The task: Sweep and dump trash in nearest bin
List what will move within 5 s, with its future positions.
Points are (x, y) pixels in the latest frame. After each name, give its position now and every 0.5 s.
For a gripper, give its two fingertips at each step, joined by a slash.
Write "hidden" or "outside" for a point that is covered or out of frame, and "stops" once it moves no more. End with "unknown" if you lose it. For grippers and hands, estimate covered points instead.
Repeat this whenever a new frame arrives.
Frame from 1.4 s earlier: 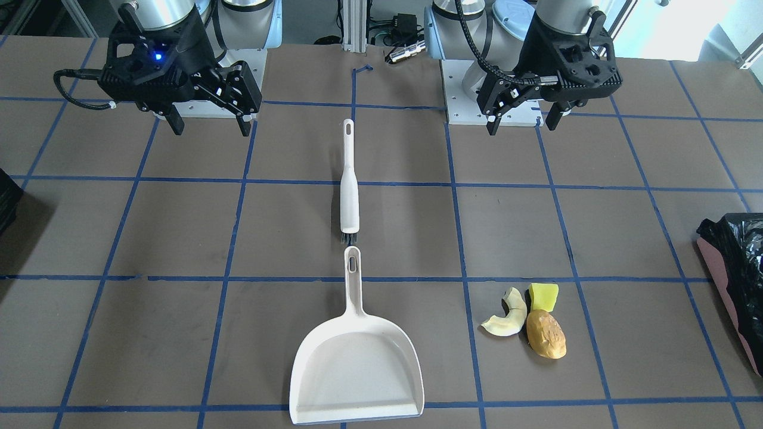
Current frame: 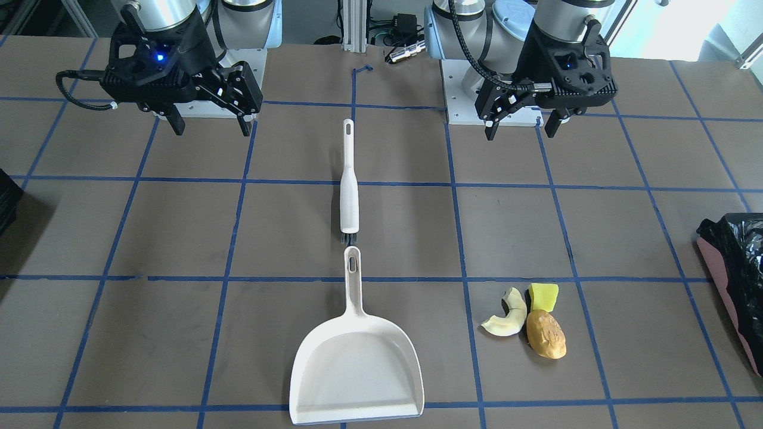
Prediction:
robot's left gripper: (544, 136)/(490, 138) (544, 137)/(489, 140) (547, 156)/(492, 159) (558, 192)/(502, 197) (555, 244)/(499, 250) (510, 273)/(456, 277) (447, 275)/(394, 279) (410, 290)/(360, 293) (387, 292)/(340, 294) (378, 288)/(331, 290) (365, 277)/(331, 278)
robot's right gripper: (245, 129)/(183, 127) (245, 129)/(183, 127) (259, 127)/(199, 126) (323, 117)/(274, 122) (359, 131)/(318, 136) (357, 136)/(321, 140) (360, 138)/(329, 141) (358, 138)/(339, 140) (354, 138)/(343, 139) (353, 134)/(341, 134) (354, 133)/(343, 131)

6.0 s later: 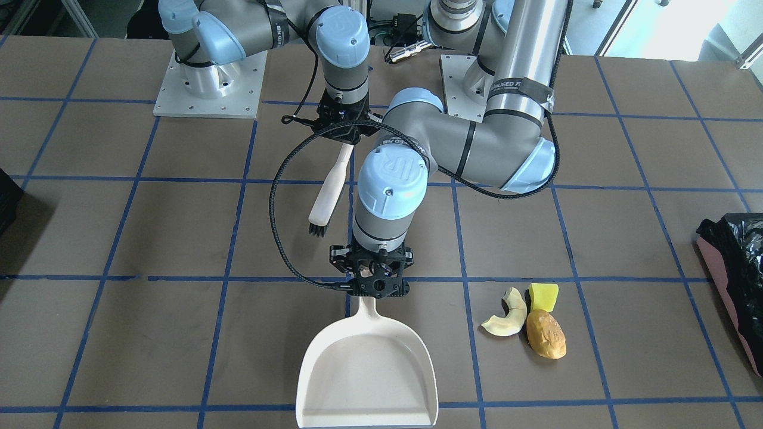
white hand brush: (333, 182) (335, 202) (345, 220) (358, 233) (372, 244) (381, 247) (391, 251) (401, 257) (416, 263) (451, 264) (474, 268)
white dustpan: (367, 357) (446, 369) (484, 363) (522, 346) (559, 327) (583, 314) (607, 300) (623, 285) (631, 277) (632, 294) (625, 300)
robot's left gripper: (375, 275)/(358, 275) (450, 286)/(432, 284) (528, 273)/(510, 268) (588, 262)/(570, 253) (623, 256)/(607, 244) (653, 256)/(640, 242) (695, 265)/(684, 250) (712, 269)/(705, 254) (719, 276)/(715, 261) (719, 282)/(711, 267) (706, 289)/(699, 274)
robot's right gripper: (357, 138)/(346, 135) (363, 159)/(352, 154) (387, 187)/(376, 181) (406, 199)/(396, 193) (410, 201)/(400, 195) (413, 202)/(403, 196) (431, 209)/(420, 203) (442, 216)/(431, 209) (450, 218)/(439, 212) (486, 219)/(475, 213) (503, 221)/(492, 215)

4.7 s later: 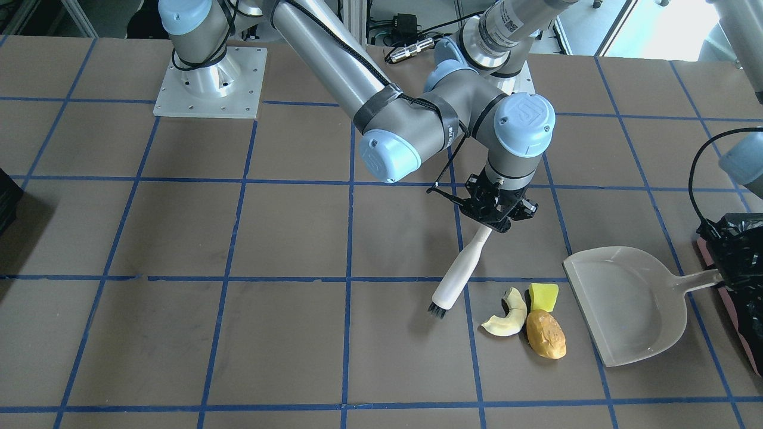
white hand brush: (465, 265) (480, 271) (502, 275) (524, 278) (546, 282) (545, 276) (540, 268) (533, 278) (522, 321) (528, 339) (558, 324)
white dustpan: (633, 302) (619, 298) (617, 297) (617, 296) (616, 295) (616, 294) (616, 294) (617, 296) (621, 301) (623, 306) (626, 310)
yellow sponge piece: (544, 297) (544, 297) (553, 288) (564, 277) (575, 267) (582, 263) (588, 260) (592, 260) (595, 264) (598, 269) (600, 275)
pale curved fruit slice: (508, 315) (508, 315) (527, 309) (549, 303) (571, 296) (583, 296) (592, 296) (599, 297) (602, 301) (606, 306) (614, 311)
golden-brown potato: (546, 334) (546, 334) (551, 336) (556, 340) (562, 343) (563, 343) (563, 343) (563, 343) (563, 343) (572, 342) (593, 340)
robot's left gripper: (715, 285)/(707, 270) (701, 290)/(694, 275) (695, 294)/(691, 278) (695, 294)/(690, 279) (696, 294)/(691, 279) (695, 294)/(690, 279) (695, 294)/(690, 279) (695, 294)/(690, 279) (697, 296)/(692, 280) (703, 307)/(697, 292) (713, 312)/(706, 297)
robot's right gripper: (496, 219)/(485, 213) (510, 223)/(499, 217) (517, 231)/(506, 226) (522, 228)/(509, 227) (530, 217)/(518, 218) (539, 209)/(528, 214) (535, 191)/(523, 195) (542, 211)/(529, 209) (540, 261)/(527, 256) (538, 274)/(524, 271) (530, 252)/(518, 254)

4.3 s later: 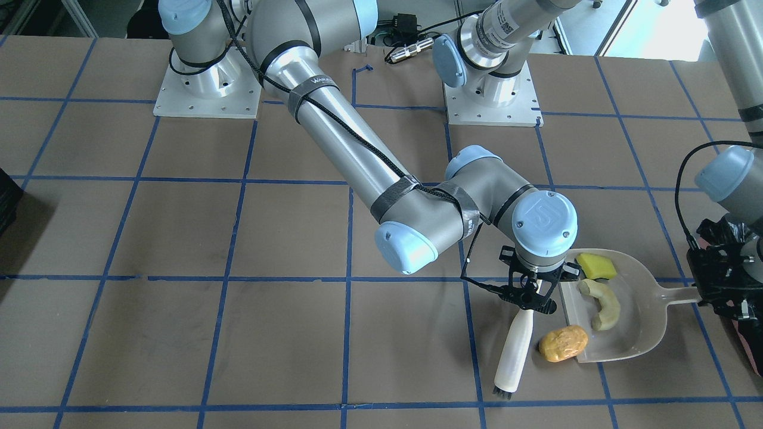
white hand brush: (516, 346) (545, 331) (575, 315) (594, 304) (572, 298) (488, 252) (404, 206) (369, 191) (362, 192) (356, 194) (351, 197)
white dustpan: (622, 304) (625, 308) (627, 312) (629, 316) (629, 314) (644, 309) (660, 303) (690, 298) (730, 292) (756, 286) (762, 280)
yellow sponge piece: (597, 267) (599, 273) (601, 279) (601, 284) (600, 283) (614, 277) (627, 270) (662, 265) (709, 259) (737, 256) hidden
pale curved fruit slice: (603, 304) (611, 309) (619, 313) (624, 317) (624, 315) (637, 309) (651, 303) (685, 296) (731, 289) (758, 285) hidden
golden-brown potato: (563, 343) (584, 341) (606, 338) (621, 336) (619, 336) (634, 330) (648, 324) (684, 319) (734, 315) (762, 312) hidden
robot's left gripper: (700, 302)/(694, 286) (712, 312)/(705, 296) (711, 312)/(704, 297) (707, 312)/(701, 296) (705, 313)/(699, 298) (709, 314)/(702, 299) (735, 303)/(727, 287) outside outside outside outside
robot's right gripper: (541, 276)/(528, 272) (531, 260)/(518, 259) (535, 243)/(524, 248) (548, 232)/(536, 239) (527, 218)/(514, 221) (467, 186)/(454, 185) (398, 139)/(386, 137) (364, 123)/(352, 122) (361, 132)/(349, 132) (359, 141)/(348, 140) (358, 143)/(347, 141)

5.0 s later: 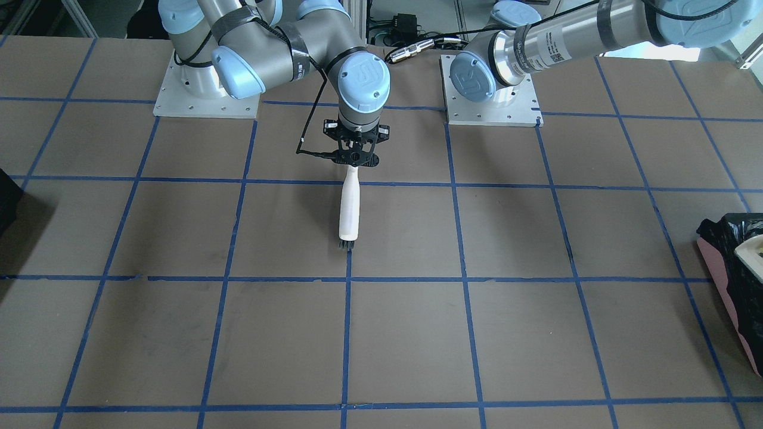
robot's right gripper: (358, 143)/(347, 141) (359, 143)/(348, 141) (366, 147)/(343, 144) (372, 152)/(342, 148) (382, 129)/(339, 128) (368, 102)/(315, 102) (265, 119)/(204, 119) (209, 120)/(144, 120) stops

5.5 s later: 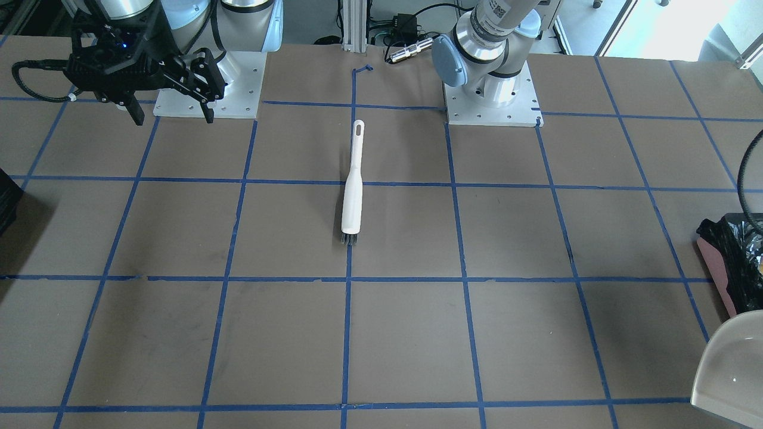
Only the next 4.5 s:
white dustpan: (762, 365) (708, 371) (651, 377) (573, 372) (496, 366) (419, 361) (384, 370) (359, 374) (353, 370) (347, 365)
robot's left gripper: outside (736, 287)/(713, 283) (643, 287)/(622, 284) (554, 282)/(535, 279) (493, 283)/(475, 279) (441, 278)/(423, 275) (400, 288)/(384, 285) (377, 296)/(361, 294) (368, 292)/(352, 290) (364, 285)/(348, 283)

